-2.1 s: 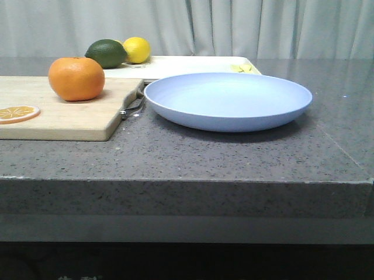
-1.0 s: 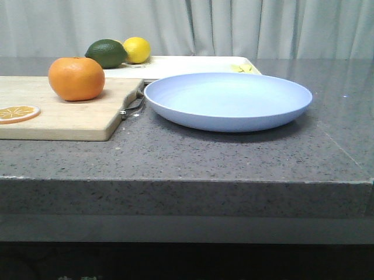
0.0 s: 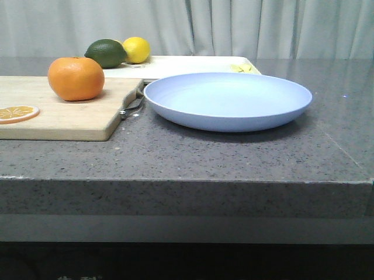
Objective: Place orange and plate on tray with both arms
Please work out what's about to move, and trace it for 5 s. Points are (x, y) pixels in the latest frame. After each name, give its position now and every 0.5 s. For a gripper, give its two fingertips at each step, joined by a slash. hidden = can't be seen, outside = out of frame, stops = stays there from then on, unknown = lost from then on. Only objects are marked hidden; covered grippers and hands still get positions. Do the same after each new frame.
orange: (77, 79) (77, 79) (77, 79) (77, 79) (77, 79) (76, 79) (76, 79) (78, 61) (140, 50) (204, 65) (209, 84)
robot's left gripper: outside outside outside outside outside/(49, 66) (99, 83)/(141, 86) (104, 126)/(145, 129) (110, 120)/(143, 122) (196, 81)/(232, 84) (240, 101)/(278, 105) (242, 123)/(283, 129)

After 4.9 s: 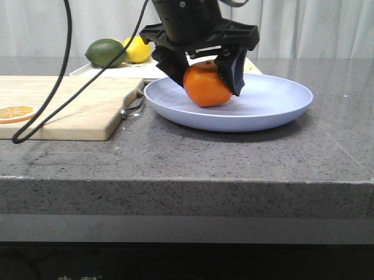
orange: (209, 84) (210, 86) (210, 86) (210, 86) (210, 86) (210, 86) (210, 86) (210, 86) (208, 85) (204, 85) (195, 69)
light blue plate: (228, 101) (228, 101) (228, 101) (228, 101) (228, 101) (228, 101) (228, 101) (228, 101) (227, 101) (223, 99) (213, 82)
robot's left gripper: (242, 124)/(282, 130) (245, 96)/(291, 99) (262, 82)/(264, 83) (236, 65)/(236, 65) (107, 77)/(107, 77) outside outside outside stops
robot's right gripper: outside outside outside outside outside outside outside outside (288, 69)/(331, 77) (293, 88)/(305, 91) (289, 63)/(292, 65)

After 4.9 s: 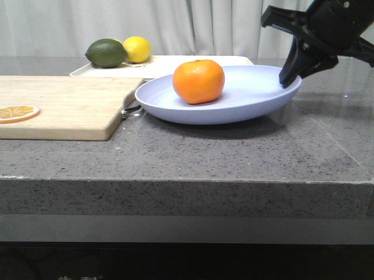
orange: (199, 82) (178, 17) (165, 30) (165, 41) (165, 53) stops
light blue plate: (218, 94) (193, 30) (175, 41) (175, 51) (175, 61) stops
robot's right gripper: (291, 74)/(294, 75) (257, 20)/(260, 22) (228, 36)/(230, 37) (227, 55)/(229, 56) (221, 47)/(234, 56) outside outside outside outside stops

